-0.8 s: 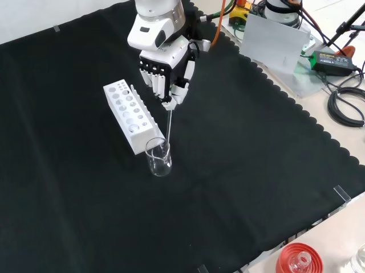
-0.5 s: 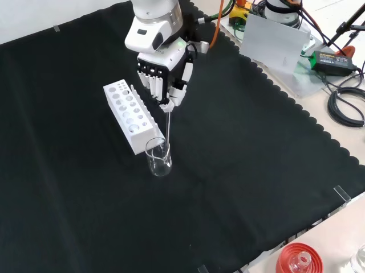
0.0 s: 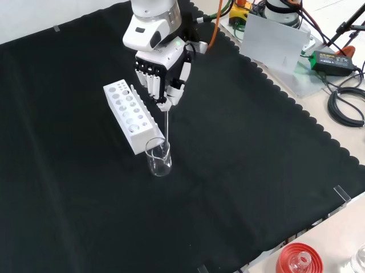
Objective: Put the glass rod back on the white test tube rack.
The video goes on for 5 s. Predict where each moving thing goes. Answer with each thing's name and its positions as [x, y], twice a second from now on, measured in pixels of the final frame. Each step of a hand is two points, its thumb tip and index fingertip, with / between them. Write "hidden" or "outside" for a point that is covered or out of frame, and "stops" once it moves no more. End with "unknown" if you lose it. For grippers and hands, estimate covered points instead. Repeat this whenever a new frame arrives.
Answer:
glass rod: [167, 135] [160, 123] [153, 112] [145, 92] [135, 74] [127, 58] [124, 42] [124, 37] [127, 40] [128, 50] [127, 53]
white five-fingered robot hand: [170, 103]/[165, 108] [163, 90]/[157, 95] [156, 77]/[150, 82] [149, 54]/[141, 58] [140, 36]/[131, 38] [132, 21]/[122, 22] [128, 7]/[118, 8] [128, 3]/[117, 3] [130, 5]/[120, 5] [130, 15]/[120, 16] [129, 18]/[119, 19]

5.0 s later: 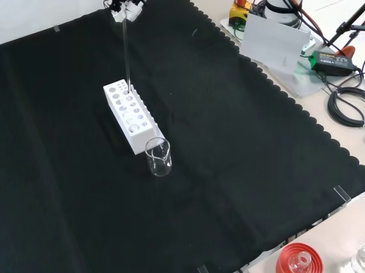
glass rod: [127, 53] [125, 66] [126, 67] [124, 61] [122, 56] [124, 59] [126, 66] [129, 74] [128, 84] [125, 87] [123, 86]
white five-fingered robot hand: [129, 18]/[119, 19] [127, 32]/[119, 34] [127, 32]/[118, 34] [125, 26]/[116, 27] [123, 21]/[114, 22] [125, 24]/[116, 26] [127, 31]/[118, 33] [129, 39]/[121, 42] [128, 54]/[121, 58] [122, 63]/[114, 67] [121, 61]/[113, 65]

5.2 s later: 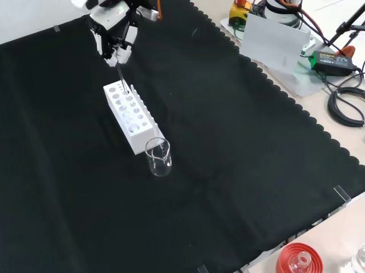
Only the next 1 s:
white five-fingered robot hand: [120, 60]/[112, 64] [121, 55]/[102, 60] [120, 49]/[100, 53]

